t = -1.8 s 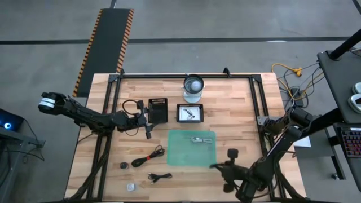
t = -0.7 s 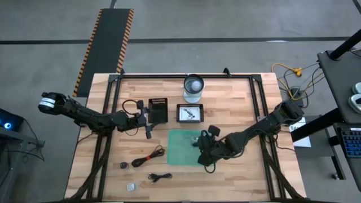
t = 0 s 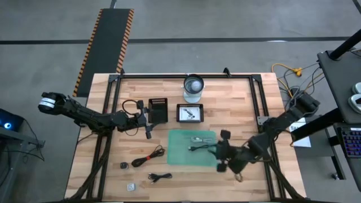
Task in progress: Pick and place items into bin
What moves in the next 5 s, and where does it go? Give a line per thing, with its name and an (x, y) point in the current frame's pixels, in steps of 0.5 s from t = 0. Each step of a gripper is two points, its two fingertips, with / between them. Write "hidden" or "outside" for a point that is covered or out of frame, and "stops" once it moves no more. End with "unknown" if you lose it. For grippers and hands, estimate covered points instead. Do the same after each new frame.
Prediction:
black cable with red strap: (148, 157) (148, 157) (148, 157) (148, 157) (148, 157) (148, 157) (148, 157) (148, 157) (148, 157) (148, 156) (159, 149)
robot's left gripper: (161, 111)/(163, 120) (162, 111)/(164, 120) (162, 112)/(164, 120) (162, 112)/(164, 120) (162, 112)/(164, 120) (165, 115)/(167, 124) (160, 133)/(162, 138) (149, 151)/(153, 156) (148, 153)/(152, 159) (150, 153)/(151, 155) (148, 151)/(148, 152)
robot's right gripper: (207, 148)/(207, 145) (208, 145)/(208, 144) (211, 117)/(212, 117) (224, 109)/(225, 108) (227, 114)/(227, 113) (227, 115)/(227, 114) stops

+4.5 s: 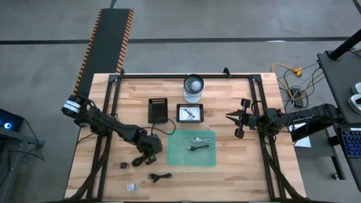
black cable with red strap: (148, 156) (159, 149) (170, 143) (182, 137) (187, 139) (192, 140) stops
robot's left gripper: (150, 153)/(151, 155) (148, 151)/(148, 152) (177, 143)/(177, 145) (188, 137)/(188, 138) (190, 131)/(189, 139) (176, 148)/(178, 155) (165, 168)/(167, 175) (160, 174)/(163, 181) (159, 175)/(163, 181) (160, 177)/(160, 179) (163, 179)/(163, 179)

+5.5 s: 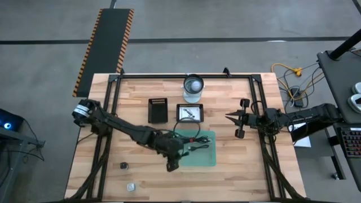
bundled black cable: (178, 157) (182, 143) (191, 147) stops
robot's left gripper: (180, 155)/(180, 156) (184, 137)/(185, 142) (158, 155)/(164, 159) (128, 167)/(137, 168) (122, 165)/(130, 166) (119, 164)/(127, 165) (120, 166)/(128, 167) (119, 165)/(127, 167) (125, 165)/(129, 166) (146, 134)/(150, 136) (156, 109)/(160, 111)

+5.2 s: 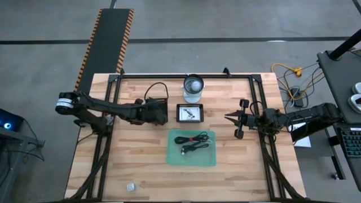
robot's left gripper: (155, 106)/(159, 109) (153, 105)/(161, 111) (158, 139)/(164, 145) (133, 178)/(145, 179) (125, 187)/(137, 188) (128, 190)/(140, 191) (127, 188)/(138, 192) (126, 187)/(135, 192) (128, 183)/(135, 192) (131, 184)/(134, 188) (145, 159)/(147, 164)

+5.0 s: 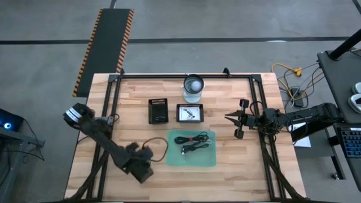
robot's left gripper: (145, 159)/(147, 164) (155, 116)/(158, 121) (160, 106)/(163, 114) (178, 114)/(178, 124) (171, 128)/(171, 129) (152, 123)/(152, 123) (145, 123)/(145, 123) (143, 125)/(143, 125) stops

